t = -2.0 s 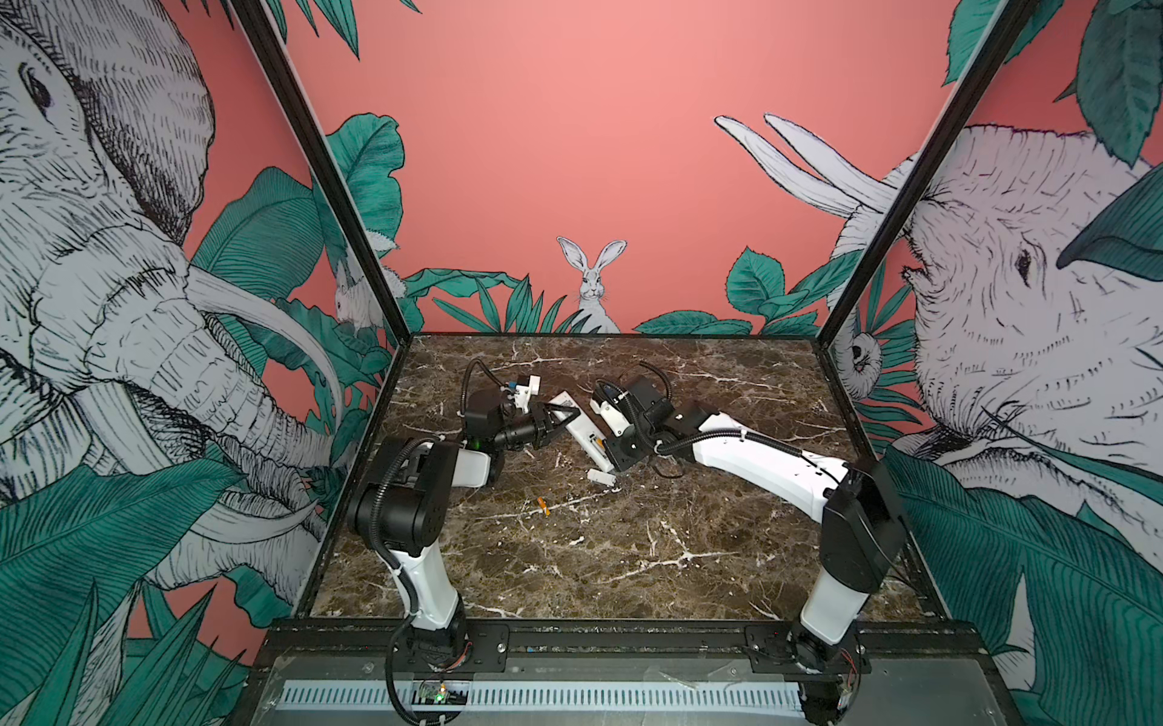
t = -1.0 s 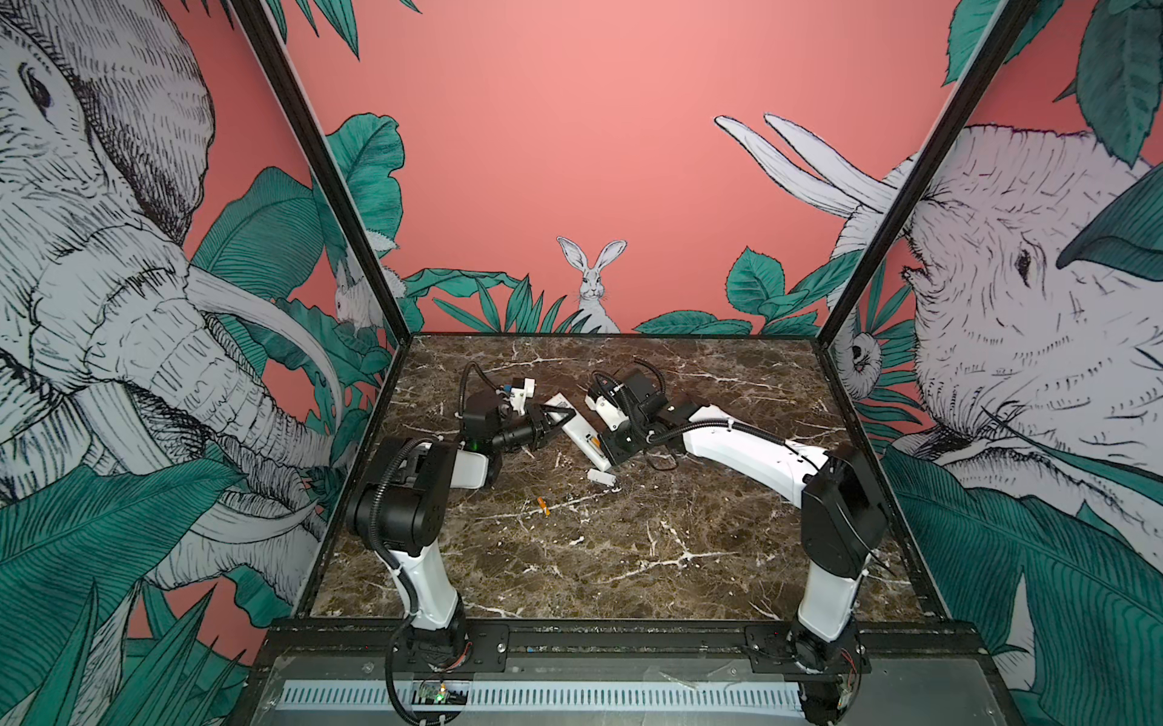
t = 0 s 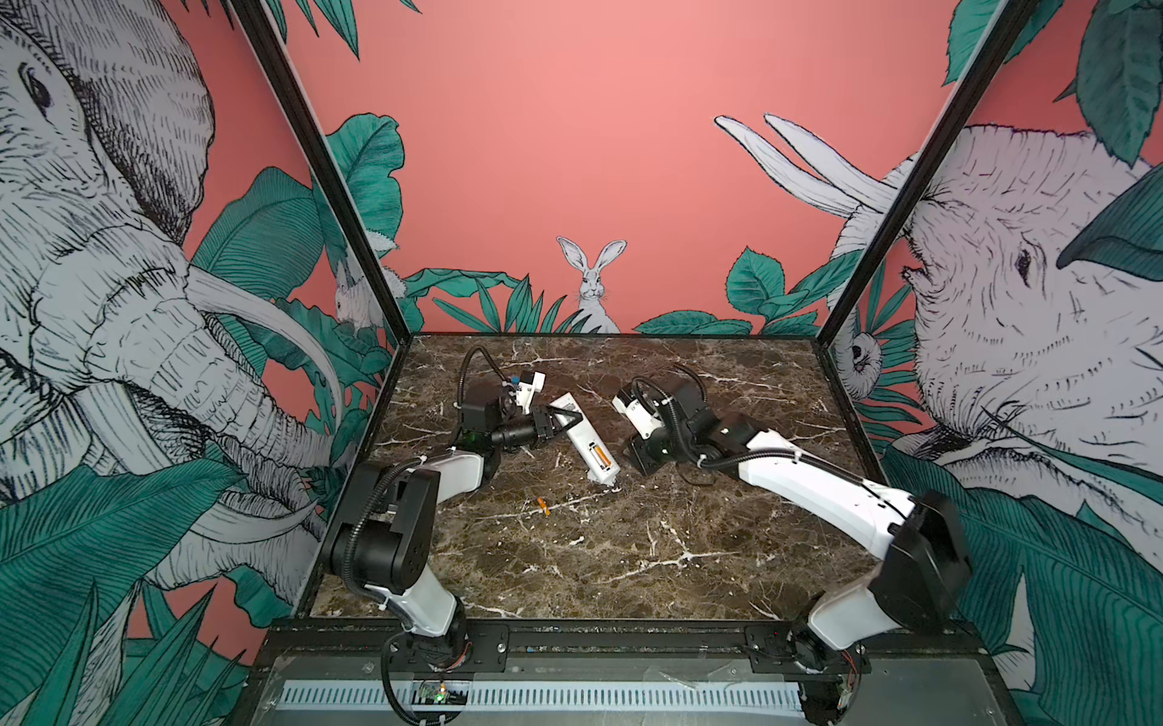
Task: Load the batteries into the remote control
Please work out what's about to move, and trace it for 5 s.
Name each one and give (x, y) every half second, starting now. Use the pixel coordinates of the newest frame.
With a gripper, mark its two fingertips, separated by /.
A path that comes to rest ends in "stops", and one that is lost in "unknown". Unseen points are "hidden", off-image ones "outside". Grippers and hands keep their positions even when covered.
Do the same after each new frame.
white remote control: (585, 437) (597, 444) (609, 450) (609, 449) (588, 444) (525, 444) (476, 463) (466, 469) (465, 470) (467, 469) (502, 462)
orange battery: (600, 454) (610, 463) (620, 472) (620, 471) (600, 465) (537, 465) (485, 485) (474, 490) (472, 492) (474, 492) (514, 484)
left gripper: (583, 416)/(576, 423) (598, 422)/(591, 428) (612, 428)/(605, 434) (612, 427)/(605, 433) (591, 423)/(584, 428) (528, 425)/(520, 430) (483, 448)/(473, 451) (475, 457)/(464, 459) (472, 459)/(462, 461) (474, 458)/(463, 460) (508, 444)/(498, 449)
right gripper: (622, 454)/(629, 448) (622, 466)/(627, 461) (622, 477)/(625, 474) (619, 476)/(623, 473) (617, 475)/(621, 471) (594, 484)/(600, 479) (552, 506)/(556, 498) (544, 512)/(540, 500) (541, 514)/(536, 502) (540, 514)/(536, 505) (593, 502)/(589, 494)

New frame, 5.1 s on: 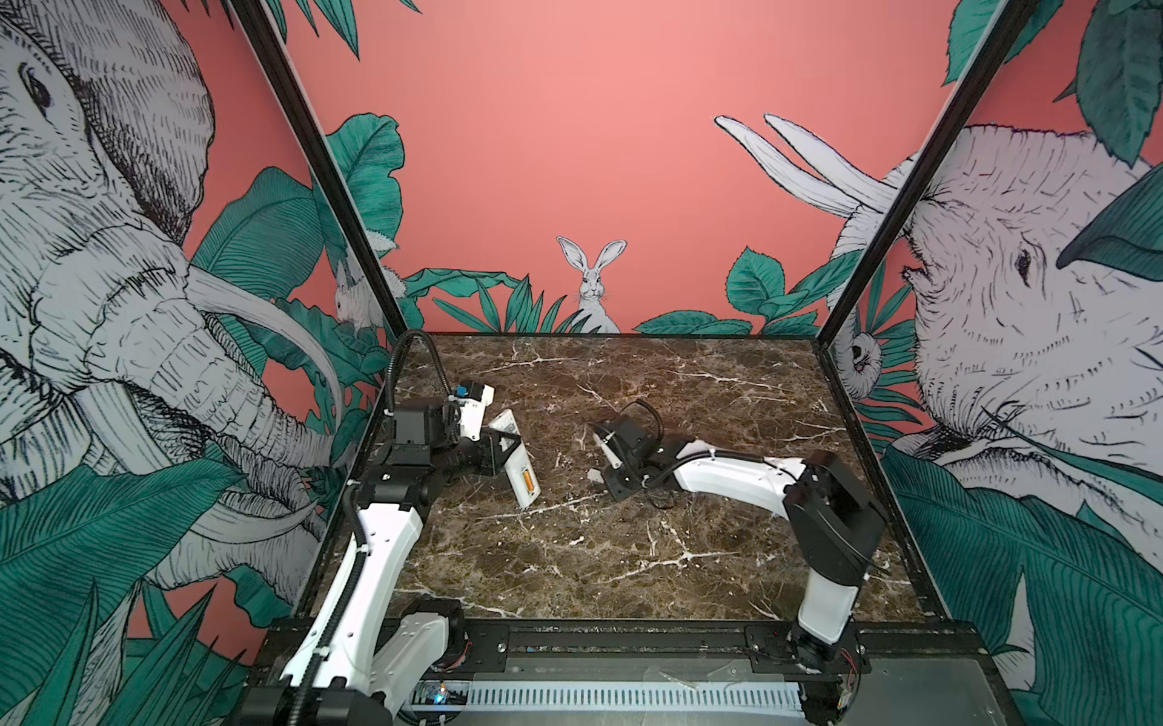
white remote control: (514, 459) (558, 456) (558, 456) (556, 457) (555, 457) (554, 457) (554, 457) (560, 459) (571, 458) (586, 454) (595, 450)
orange battery: (529, 481) (569, 481) (569, 481) (567, 481) (567, 481) (567, 481) (567, 481) (573, 481) (584, 479) (601, 475) (609, 473)
orange battery: hidden hidden hidden (669, 491) (670, 490) (671, 490) (669, 492) hidden hidden (609, 468) (608, 466)
left gripper: (520, 439)/(511, 445) (563, 437)/(554, 443) (563, 437)/(554, 443) (561, 439)/(552, 445) (561, 439)/(552, 445) (561, 439)/(552, 445) (561, 439)/(552, 445) (566, 439)/(557, 445) (576, 437)/(567, 443) (589, 432)/(581, 438) (596, 427)/(589, 432)
right gripper: (612, 497)/(609, 490) (660, 499)/(656, 492) (663, 495)/(660, 488) (661, 493)/(660, 486) (660, 492)/(660, 485) (660, 492)/(660, 485) (660, 492)/(660, 485) (656, 486)/(655, 479) (640, 472)/(640, 465) (614, 463)/(618, 457) (601, 457)/(607, 452)

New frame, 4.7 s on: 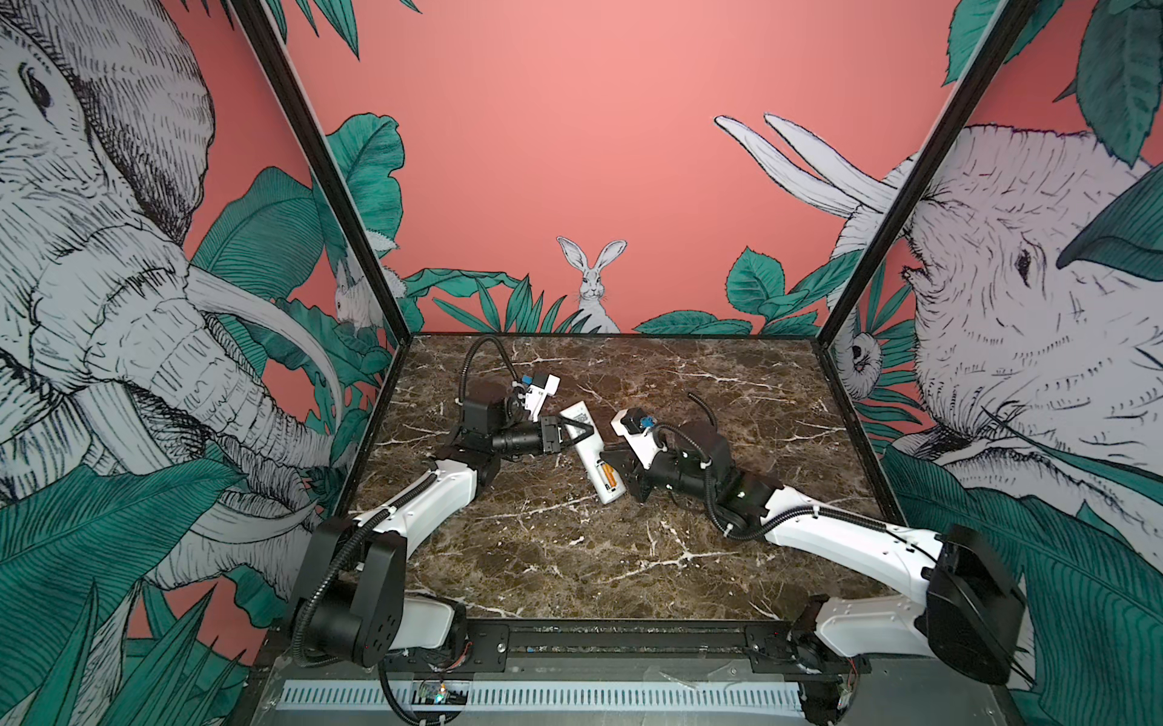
white remote control: (592, 452) (596, 448) (591, 441) (590, 445) (587, 449) (584, 449) (582, 447) (580, 446) (578, 446) (574, 442) (569, 437)
orange battery: (607, 474) (611, 472) (605, 466) (604, 468) (601, 471) (598, 471) (597, 469) (596, 468) (595, 467) (590, 462) (585, 457)
orange battery: (609, 468) (607, 465) (609, 470) (604, 468) (599, 470) (597, 472) (595, 471) (594, 470) (593, 469) (588, 464) (583, 459)
left gripper: (594, 430)/(587, 436) (598, 425)/(591, 430) (592, 417)/(585, 423) (590, 423)/(583, 428) (588, 427)/(580, 432) (586, 427)/(578, 432) (584, 426)/(577, 431) (583, 425)/(575, 430) (580, 425)/(573, 430) (576, 421)/(568, 426) (571, 416)/(563, 421)

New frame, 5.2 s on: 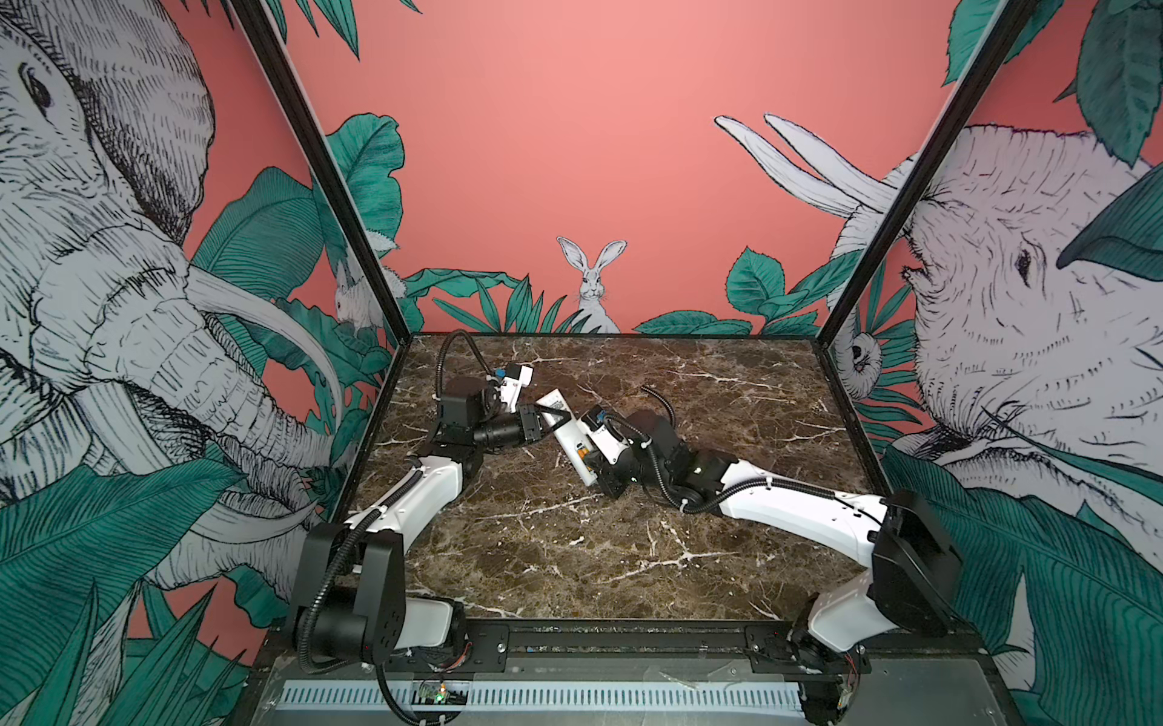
white remote control: (569, 437) (578, 446) (590, 454) (600, 461) (600, 460) (599, 458) (588, 452) (560, 451) (536, 457) stops
orange battery: (585, 457) (594, 468) (604, 478) (612, 486) (611, 485) (609, 484) (600, 477) (573, 475) (550, 478) stops
orange battery: (583, 459) (590, 470) (599, 480) (607, 488) (606, 487) (605, 485) (596, 479) (570, 476) (547, 480) stops
left gripper: (571, 416)/(563, 421) (579, 424)/(571, 429) (592, 432)/(585, 438) (603, 439)/(596, 445) (603, 438)/(596, 444) (603, 436)/(596, 442) (594, 431)/(586, 437) (565, 431)/(557, 437) (541, 436)/(532, 441) stops
right gripper: (585, 461)/(591, 456) (615, 481)/(620, 476) (612, 487)/(616, 483) (608, 492)/(612, 488) (607, 492)/(611, 488) (608, 490)/(612, 486) (613, 488)/(617, 485) (614, 488)/(618, 483) (612, 488)/(613, 478) stops

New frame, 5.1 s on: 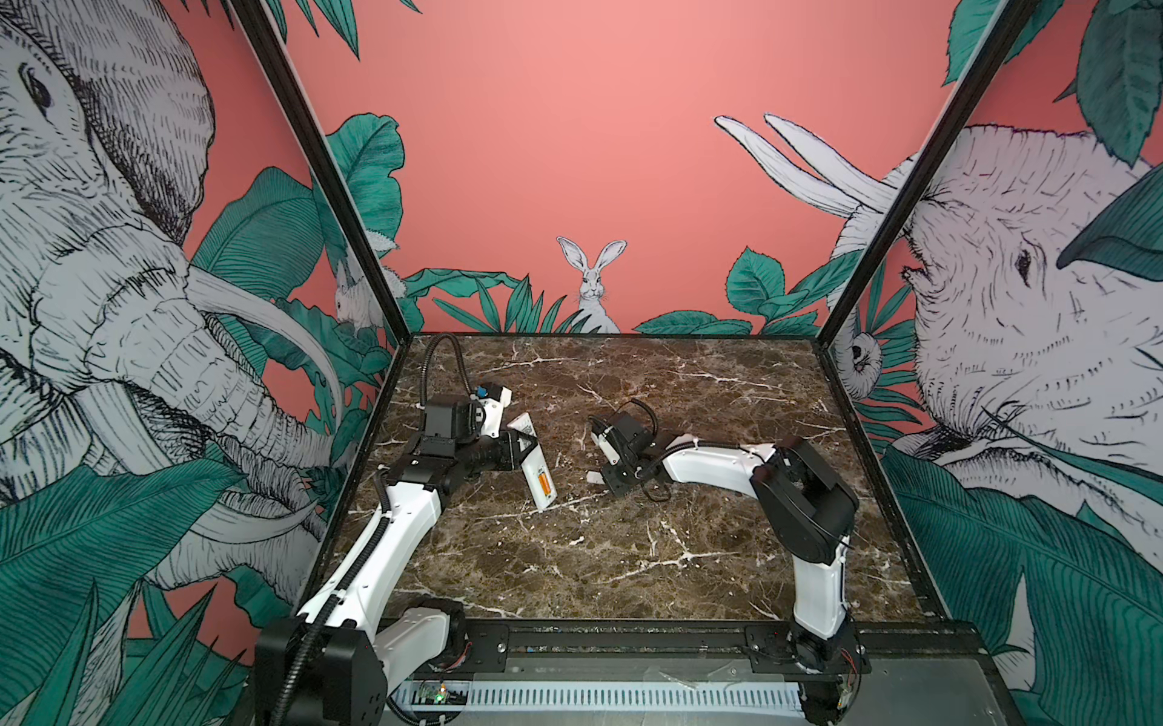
white remote control: (532, 461) (540, 472) (562, 487) (573, 492) (573, 499) (564, 504) stops
orange battery: (547, 483) (554, 494) (574, 509) (584, 512) (583, 516) (568, 522) stops
orange battery: (543, 485) (551, 495) (570, 511) (580, 514) (579, 518) (564, 522) stops
white battery cover: (600, 477) (605, 486) (629, 492) (643, 495) (650, 497) (649, 496) (645, 489) (637, 481) (630, 479) stops
left gripper: (538, 439)/(529, 445) (543, 450)/(534, 456) (565, 464)/(556, 469) (576, 468)/(565, 474) (576, 472)/(566, 479) (571, 477)/(558, 484) (571, 471)/(560, 478) (610, 479)/(602, 486) (621, 476)/(616, 486) stops
right gripper: (609, 483)/(607, 477) (612, 488)/(609, 481) (638, 493)/(634, 486) (654, 494)/(649, 486) (661, 495)/(656, 488) (661, 492)/(656, 485) (656, 485)/(651, 478) (649, 478)/(644, 471) (641, 476)/(636, 469) stops

